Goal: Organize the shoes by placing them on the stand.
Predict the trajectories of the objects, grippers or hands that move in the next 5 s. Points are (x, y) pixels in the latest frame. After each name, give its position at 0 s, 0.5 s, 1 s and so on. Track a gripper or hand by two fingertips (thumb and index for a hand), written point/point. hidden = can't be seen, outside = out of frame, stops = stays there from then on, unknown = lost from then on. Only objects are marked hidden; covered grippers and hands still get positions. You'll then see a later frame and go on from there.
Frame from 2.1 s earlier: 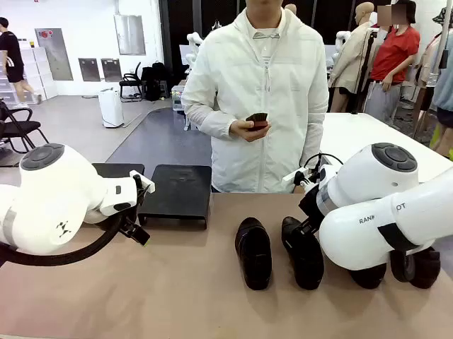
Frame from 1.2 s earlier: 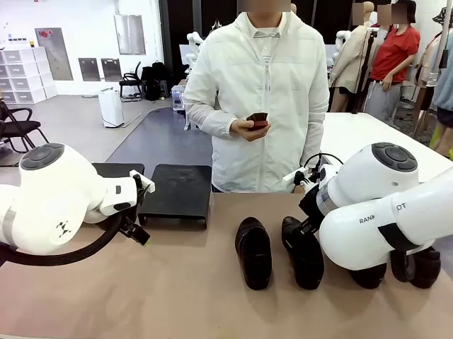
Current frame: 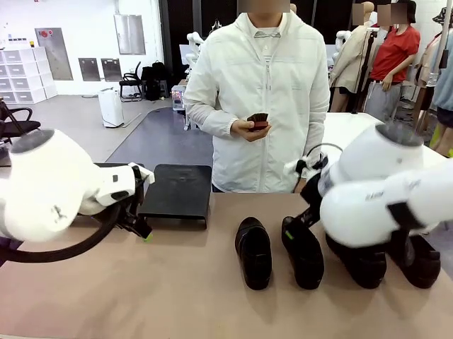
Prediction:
black leather shoe: (253, 253) (253, 253) (253, 253) (253, 253) (253, 253) (253, 243) (252, 192) (249, 165) (251, 161) (251, 161) (253, 158)
red-brown shoe brush: (258, 121) (258, 121) (257, 122) (251, 125) (238, 129) (228, 132) (227, 131) (225, 130) (231, 129) (245, 131) (243, 137)
hand on the left: (254, 124)/(271, 126) (254, 124)/(271, 126) (252, 125)/(269, 127) (244, 128)/(262, 129) (230, 133)/(249, 132) (219, 136)/(238, 135) (218, 135)/(237, 133) (217, 135)/(236, 134) (226, 130)/(241, 132) (248, 122)/(254, 129) (249, 128)/(258, 132)
hand on the right: (293, 198)/(298, 208) (292, 197)/(297, 207) (286, 186)/(288, 197) (277, 185)/(277, 202) (271, 222)/(277, 243) (265, 239)/(275, 265) (262, 182)/(269, 208) (261, 154)/(265, 180) (264, 150)/(267, 175) (265, 151)/(267, 176) (266, 149)/(269, 172)
robot's left gripper: (147, 238)/(124, 225) (96, 206)/(77, 201) (38, 183)/(26, 190) stops
robot's right gripper: (313, 221)/(289, 235) (363, 180)/(331, 185) (406, 190)/(373, 188) (405, 191)/(372, 190) (405, 191)/(371, 190) (399, 193)/(366, 193) (422, 190)/(387, 191) outside/(421, 213) (417, 236)/(384, 236) (400, 248)/(368, 247) (393, 256)/(363, 256)

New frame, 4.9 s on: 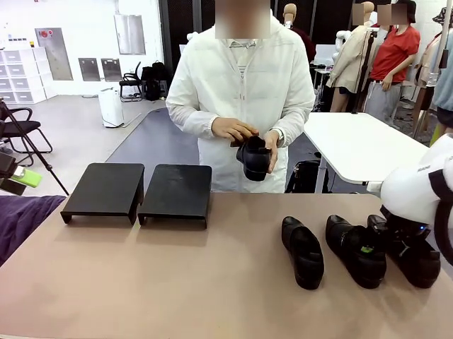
black leather shoe: (356, 251) (356, 251) (357, 247) (362, 230) (381, 204) (383, 194) (366, 181) (433, 177) hidden (385, 185) (224, 210)
black leather shoe: (253, 158) (252, 156) (254, 153) (254, 154) (254, 154) (251, 167) (251, 220) (255, 250) (254, 254) stops
red-brown shoe brush: (243, 137) (242, 136) (241, 133) (238, 122) (236, 118) (235, 119) (237, 122) (239, 123) (244, 122) (250, 121) (247, 120)
hand on the left: (249, 128)/(258, 132) (248, 127)/(258, 131) (246, 124)/(257, 128) (237, 116)/(250, 125) (232, 113)/(246, 123) (232, 114)/(245, 124) (234, 116)/(245, 128) (235, 118)/(246, 130) (240, 116)/(253, 128) (248, 116)/(259, 126) (245, 115)/(257, 125)
hand on the right: (267, 149)/(270, 172) (265, 147)/(268, 171) (267, 145)/(269, 169) (268, 145)/(271, 169) (267, 144)/(269, 168) (264, 158)/(267, 183) (265, 217)/(272, 244) (268, 241)/(276, 267) (271, 207)/(275, 232) (276, 179)/(267, 191) outside
robot's right gripper: (396, 253)/(364, 253) (385, 259)/(363, 259) (374, 258)/(368, 258) (375, 245)/(373, 245) (405, 203)/(404, 203) (411, 206)/(410, 206) (366, 190)/(365, 189) outside outside (395, 190)/(393, 189) (232, 215)/(230, 214)

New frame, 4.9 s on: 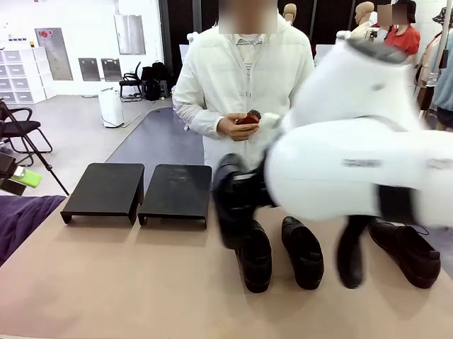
black leather shoe: (234, 201) (181, 246) (173, 285) (179, 284) stops
black leather shoe: (304, 252) (304, 252) (304, 252) (304, 252) (304, 252) (305, 247) (307, 240) hidden hidden (269, 149) (270, 149)
hand on the right: outside outside outside outside (296, 203)/(306, 222) (317, 240)/(332, 266) (322, 237)/(333, 263) outside outside (280, 139)/(286, 162) (281, 140)/(286, 163)
robot's right gripper: (254, 210)/(252, 210) (194, 250)/(192, 249) (187, 291)/(185, 291) (197, 286)/(189, 284) (200, 282)/(175, 275) (230, 240)/(193, 229) (188, 261)/(149, 256) (168, 269)/(128, 268) (218, 241)/(182, 239) (386, 208)/(354, 191) outside

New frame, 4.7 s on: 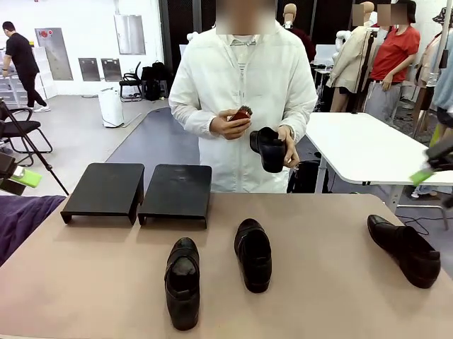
black leather shoe: (269, 149) (270, 149) (273, 150) (279, 151) (285, 149) (288, 146) (285, 142) (284, 140) stops
red-brown shoe brush: (240, 116) (243, 116) (251, 115) (264, 114) (269, 123) (270, 121) (272, 118) stops
hand on the left: (238, 112)/(251, 120) (241, 112)/(254, 121) (251, 109)/(261, 118) (266, 106)/(275, 115) (273, 113)/(284, 120) (275, 111)/(287, 118) (275, 107)/(287, 113) (274, 104)/(285, 111) (272, 104)/(283, 112) (272, 103)/(283, 111) (273, 103)/(286, 107)
hand on the right: (280, 139)/(286, 162) (281, 140)/(286, 163) (284, 141)/(289, 165) (291, 143)/(295, 167) (298, 141)/(302, 166) (301, 138)/(306, 161) (298, 133)/(302, 157) (298, 130)/(301, 154) (297, 128)/(300, 152) stops
robot's left gripper: (37, 183)/(24, 190) (37, 183)/(24, 190) (37, 183)/(24, 190) (40, 183)/(26, 190) (179, 220)/(141, 223) (228, 242)/(186, 252) (230, 245)/(186, 255) (219, 261)/(180, 269) (220, 268)/(185, 275) (217, 272)/(188, 279) (205, 278)/(194, 280)
robot's right gripper: (444, 208)/(413, 183) outside outside stops

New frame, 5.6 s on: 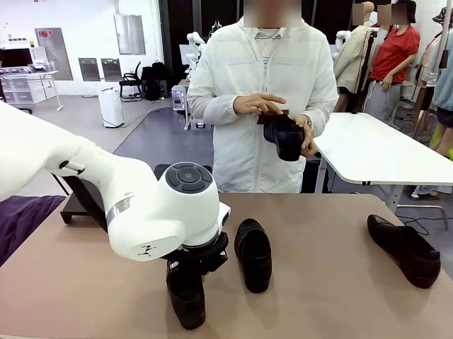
black leather shoe: (185, 283) (161, 261) (149, 252) (146, 238) (144, 201) (142, 171) (144, 170) (153, 173) (161, 184) stops
robot's left gripper: (201, 278)/(199, 278) (186, 252)/(184, 252) (161, 241)/(159, 241) (156, 237)/(155, 237) (153, 173)/(151, 173) (155, 174)/(154, 174) (152, 167)/(151, 167) (164, 173)/(163, 173) (172, 179)/(169, 179) (176, 172)/(159, 171) (173, 165)/(147, 162)

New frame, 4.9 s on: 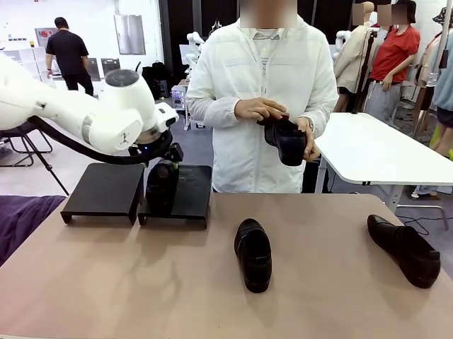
red-brown shoe brush: (273, 117) (272, 117) (272, 117) (267, 111) (262, 106) (259, 103) (266, 111) (266, 115) stops
hand on the left: (273, 107)/(287, 110) (273, 106)/(286, 110) (271, 105)/(284, 108) (264, 104)/(278, 108) (257, 102)/(271, 108) (254, 101)/(267, 108) (260, 102)/(272, 108) stops
robot's left gripper: (175, 167)/(149, 165) (153, 157)/(127, 157) (73, 169)/(47, 188) (25, 181)/(1, 206) (29, 180)/(5, 204) stops
robot's right gripper: outside outside outside outside outside outside (439, 241)/(398, 232) (424, 242)/(386, 238) (409, 246)/(374, 245) (413, 244)/(380, 245) (417, 249)/(384, 248)

